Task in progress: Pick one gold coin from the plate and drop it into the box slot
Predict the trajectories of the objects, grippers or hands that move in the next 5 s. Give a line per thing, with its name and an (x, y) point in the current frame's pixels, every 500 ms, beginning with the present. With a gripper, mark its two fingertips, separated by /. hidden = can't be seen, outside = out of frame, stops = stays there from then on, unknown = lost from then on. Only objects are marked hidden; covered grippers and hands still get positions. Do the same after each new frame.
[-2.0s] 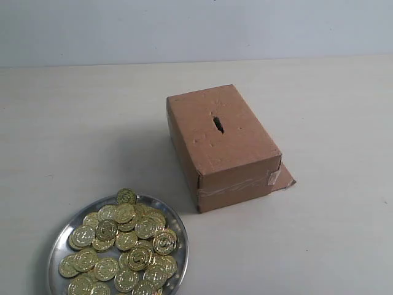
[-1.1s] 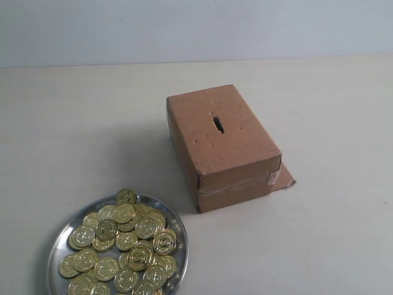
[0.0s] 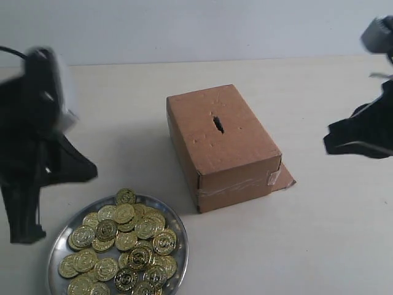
robot's left gripper: (93, 171)/(94, 171) (134, 249)/(134, 250) (145, 231)/(145, 231) (138, 233)/(138, 233) (157, 240)/(120, 261) (158, 246)/(122, 265) (160, 246)/(125, 265) (162, 245)/(127, 264) (160, 248)/(126, 268) (161, 243)/(128, 266) (159, 244)/(127, 267)
robot's right gripper: (328, 146)/(328, 145) (287, 186)/(287, 186) (287, 182)/(287, 182) stops

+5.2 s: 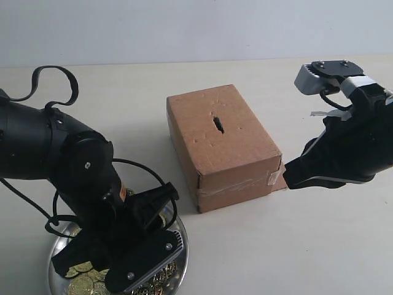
robot's left gripper: (159, 243)/(127, 267) (160, 242)/(128, 265) (158, 244)/(132, 262) (161, 246)/(131, 267) (159, 248)/(134, 264) (160, 243)/(137, 259) (163, 241)/(132, 262) (164, 240)/(133, 261) (163, 244)/(132, 264) (169, 253)/(139, 271) (167, 254)/(141, 270)

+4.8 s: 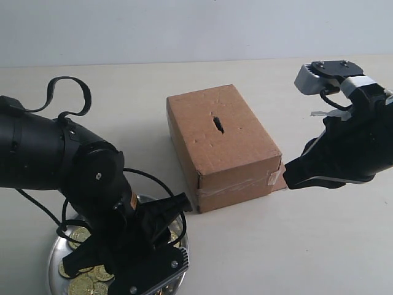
robot's left gripper: (169, 253)/(140, 271) (167, 254)/(141, 269) (167, 247)/(147, 260) (168, 241)/(149, 256) (127, 146)/(127, 146) (23, 221)/(23, 222) (15, 237)/(16, 237) (8, 222)/(8, 223) outside outside outside
robot's right gripper: (285, 183)/(286, 183) (285, 183)/(286, 183) (285, 183)/(286, 183) (282, 175)/(282, 175) (368, 42)/(368, 42) outside outside outside stops

